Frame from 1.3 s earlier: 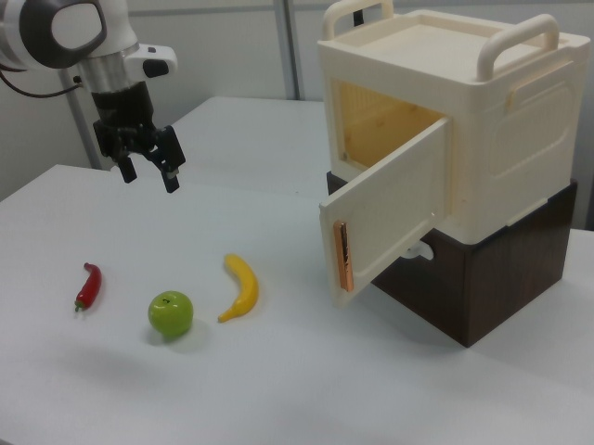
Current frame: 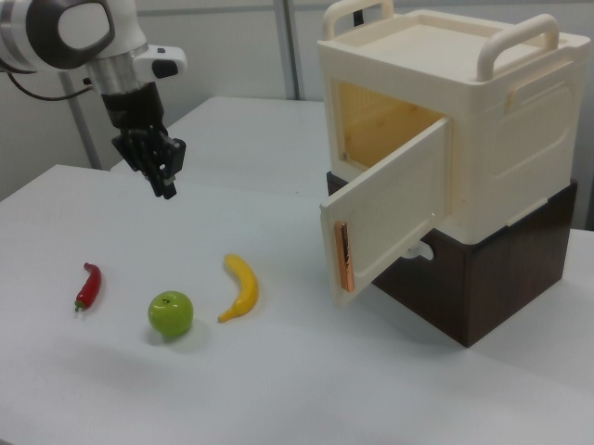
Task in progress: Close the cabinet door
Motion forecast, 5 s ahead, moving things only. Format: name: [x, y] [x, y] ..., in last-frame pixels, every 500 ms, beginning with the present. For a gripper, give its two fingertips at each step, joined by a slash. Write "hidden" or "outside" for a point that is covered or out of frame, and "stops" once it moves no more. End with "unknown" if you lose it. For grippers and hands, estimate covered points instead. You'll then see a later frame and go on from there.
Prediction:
cream cabinet door with copper handle: [387, 208] [387, 208] [387, 208] [387, 208] [387, 208] [385, 206] [365, 183] [372, 164] [390, 147] stops
gripper: [171, 197]/[162, 195] [196, 183]/[195, 183] [268, 158]/[268, 158] [352, 153]/[352, 153] [390, 175]/[389, 175] [386, 203]/[385, 203] [360, 186]/[359, 185] [369, 136]/[368, 135] [387, 134]/[387, 134] [344, 142]/[343, 142] [217, 166]/[216, 166]

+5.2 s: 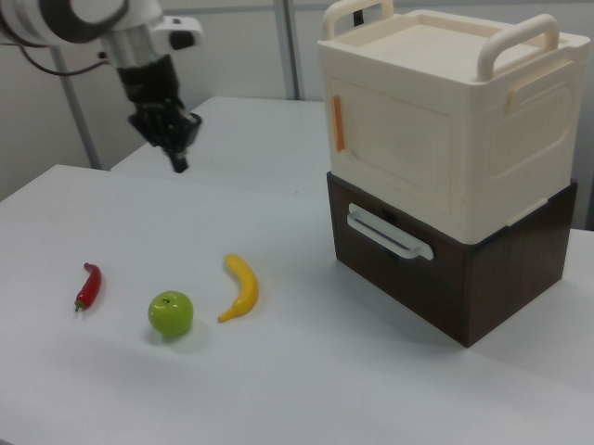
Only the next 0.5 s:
gripper: [185, 170]/[184, 170] [170, 173]/[161, 172]

